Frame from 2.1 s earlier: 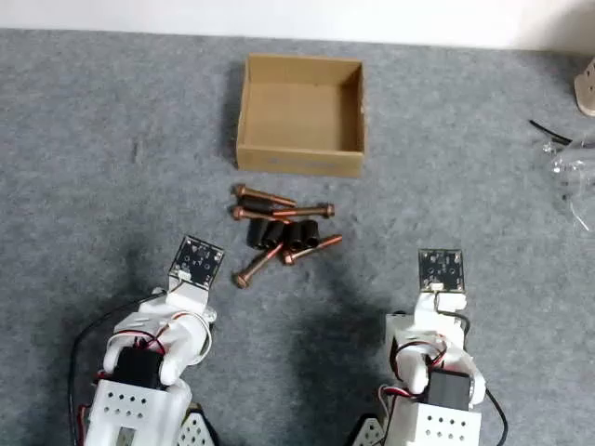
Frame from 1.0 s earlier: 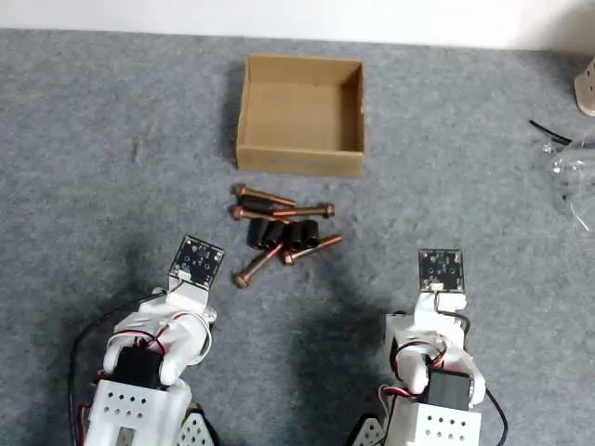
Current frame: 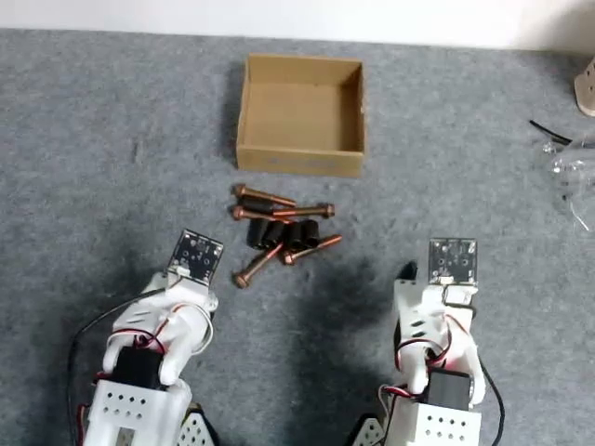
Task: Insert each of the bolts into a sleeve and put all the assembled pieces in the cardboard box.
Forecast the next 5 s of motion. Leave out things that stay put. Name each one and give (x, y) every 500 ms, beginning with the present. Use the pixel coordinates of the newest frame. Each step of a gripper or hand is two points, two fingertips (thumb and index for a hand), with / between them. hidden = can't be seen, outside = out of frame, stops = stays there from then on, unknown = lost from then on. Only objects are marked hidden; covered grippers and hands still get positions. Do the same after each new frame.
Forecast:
copper bolt: (305, 211) (305, 211) (305, 211) (305, 211) (305, 211) (305, 211) (305, 211) (305, 211) (305, 211) (309, 217) (317, 227)
left gripper: (188, 262)/(194, 265) (175, 212)/(182, 214) (169, 195)/(178, 198) (175, 210)/(190, 211) (181, 221)/(199, 222) stops
right gripper: (412, 262)/(437, 264) (416, 248)/(443, 250) (386, 261)/(415, 256) (357, 253)/(385, 246) (321, 239)/(349, 229) (301, 229)/(325, 215) (292, 225)/(314, 207) (295, 224)/(313, 204) (299, 221)/(313, 204) (305, 225)/(316, 211) (314, 234)/(323, 222)

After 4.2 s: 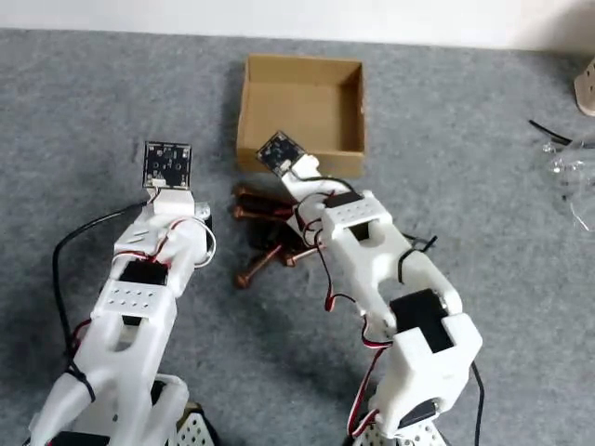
copper bolt: (305, 211) (312, 221) (320, 231) (327, 242) (338, 302) (331, 331) (298, 314) (281, 306) (277, 305) stops
copper bolt: (263, 196) (264, 191) (266, 186) (267, 181) stops
copper bolt: (311, 250) (315, 255) (318, 259) (321, 264) hidden hidden hidden hidden (321, 263) hidden (321, 263)
left gripper: (182, 223)/(201, 225) (182, 222)/(201, 224) (182, 222)/(201, 224) (182, 221)/(201, 223) (182, 221)/(201, 223) (182, 221)/(201, 223) (182, 221)/(201, 223) (179, 220)/(198, 222) (175, 219)/(193, 221) stops
right gripper: (300, 219)/(311, 204) (309, 229)/(319, 215) (318, 238)/(326, 226) (326, 247)/(333, 237) (339, 309)/(343, 297) (334, 339)/(336, 327) (303, 321)/(305, 309) (286, 315)/(290, 300) (282, 309)/(290, 290) (284, 275)/(304, 260) (279, 245)/(303, 235)

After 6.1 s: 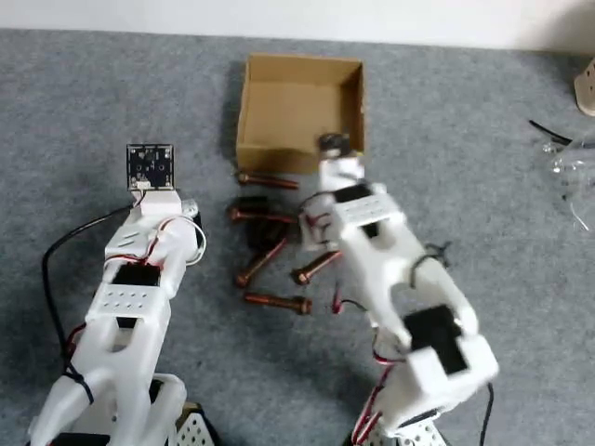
black sleeve: hidden (354, 229) (377, 250) (386, 247) (391, 247) (394, 246) (394, 246) (394, 245) (400, 243) (408, 240) (411, 243)
copper bolt: (321, 263) (321, 263) (324, 263) (324, 263) (326, 262) (327, 262) (327, 262) (327, 261) hidden hidden (330, 245)
left gripper: (171, 217)/(190, 218) (232, 248)/(244, 262) (258, 282)/(259, 304) (267, 301)/(261, 323) (272, 295)/(268, 316) (275, 291)/(272, 312) (280, 289)/(278, 307) (279, 292)/(278, 303) (278, 289)/(279, 298) (279, 283)/(281, 293) (277, 271)/(282, 279)
right gripper: (313, 234)/(332, 230) (346, 233)/(364, 230) (368, 256)/(388, 254) (376, 256)/(396, 254) (380, 254)/(401, 254) (383, 254)/(404, 254) (383, 254)/(404, 254) (383, 253)/(404, 253) (389, 249)/(410, 251) (396, 245)/(417, 248) (399, 247)/(420, 250)

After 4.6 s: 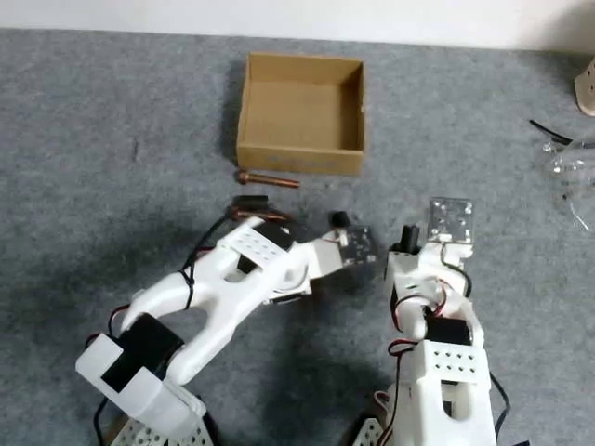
copper bolt: hidden hidden hidden hidden hidden hidden hidden (223, 203) (186, 190) (201, 188) (230, 190)
black sleeve: (409, 240) (411, 244) (402, 244) (397, 248) (397, 248) (397, 247) (377, 247) (377, 215) (331, 231) (313, 239) (301, 245)
left gripper: (279, 282)/(282, 292) (276, 268)/(282, 276) (265, 261)/(271, 269) (258, 256)/(266, 262) (252, 245)/(260, 251) (246, 234)/(255, 240) (231, 214)/(241, 217) (218, 195)/(232, 200) (181, 186)/(195, 183) (195, 187)/(210, 181) (223, 190)/(238, 184)
right gripper: (398, 244)/(418, 247) (400, 248)/(420, 251) (390, 249)/(412, 251) (386, 253)/(407, 255) (386, 253)/(407, 255) (386, 253)/(407, 255) (367, 253)/(388, 253) (366, 220)/(389, 218) (321, 238)/(342, 232) (303, 246)/(324, 237) (292, 252)/(312, 242)

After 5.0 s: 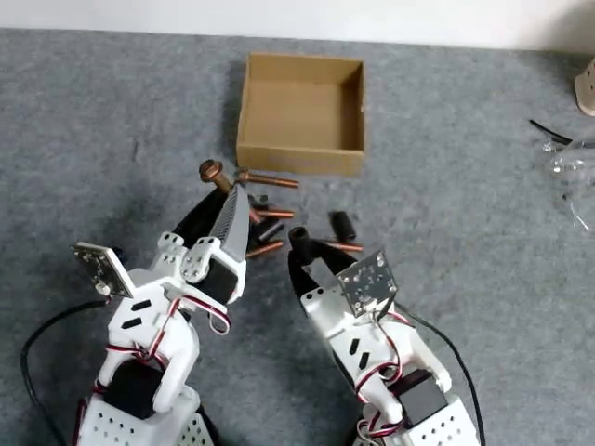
copper bolt: (230, 190) (263, 207) (266, 204) (268, 206) (274, 213) (272, 216) (284, 230) (293, 236) (311, 248) (320, 251) (328, 245)
black sleeve: (301, 245) (301, 245) (299, 247) (299, 248) (298, 253) (295, 256) (298, 255) (302, 253) (312, 250) (318, 247) (327, 241)
left gripper: (223, 190)/(238, 184) (257, 204)/(271, 199) (260, 203)/(275, 198) (262, 205)/(277, 199) (267, 211)/(282, 205) (264, 214)/(279, 208) (276, 226)/(291, 222) (278, 226)/(303, 230) (275, 222)/(326, 244) (253, 209)/(296, 219) (219, 195)/(235, 195)
right gripper: (292, 252)/(312, 242) (292, 252)/(312, 242) (290, 253)/(311, 243) (290, 253)/(310, 244) (287, 257)/(308, 248) (284, 260)/(305, 250) (288, 259)/(309, 249) (292, 258)/(313, 248) (302, 254)/(322, 245) (308, 251)/(329, 243) (316, 245)/(337, 238)

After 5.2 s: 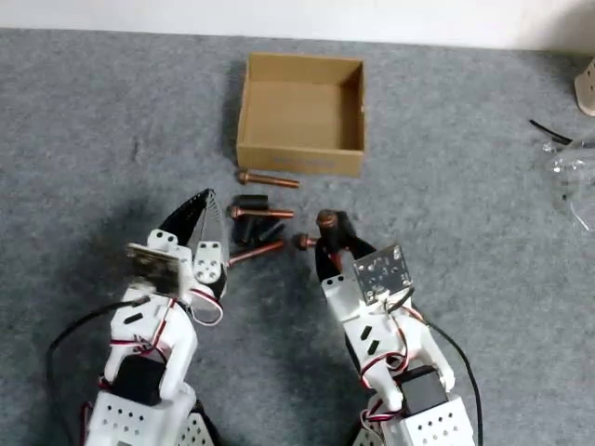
copper bolt: (332, 242) (331, 242) (329, 241) (324, 195) (323, 133) (328, 110) (328, 117) hidden hidden hidden hidden
black sleeve: (331, 237) (330, 238) (327, 238) (321, 192) hidden hidden hidden hidden hidden hidden hidden
right gripper: (320, 242)/(341, 235) (319, 242)/(340, 235) (316, 243)/(338, 235) (311, 198)/(332, 190) (312, 136)/(331, 128) (320, 114)/(337, 106) (321, 122)/(338, 112) (321, 123)/(345, 113) (320, 124)/(348, 115) (319, 125)/(350, 117) (318, 125)/(351, 118)
human hand: outside outside outside outside outside (420, 442)/(449, 420) (421, 443)/(440, 431) outside outside outside outside

